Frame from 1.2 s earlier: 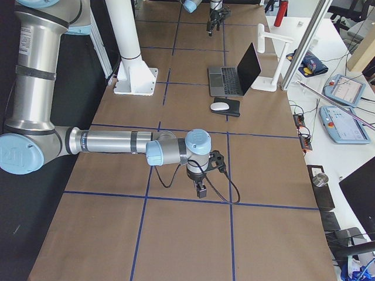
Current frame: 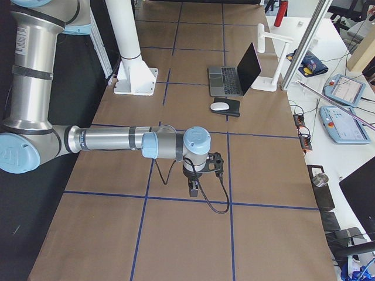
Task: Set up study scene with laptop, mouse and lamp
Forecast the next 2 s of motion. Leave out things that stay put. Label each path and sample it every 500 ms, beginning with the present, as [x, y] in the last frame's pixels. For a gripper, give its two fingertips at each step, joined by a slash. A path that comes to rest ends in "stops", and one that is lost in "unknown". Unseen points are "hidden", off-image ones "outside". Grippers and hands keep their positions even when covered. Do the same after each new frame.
robot's left gripper: outside/[208, 4] outside/[200, 5] stops

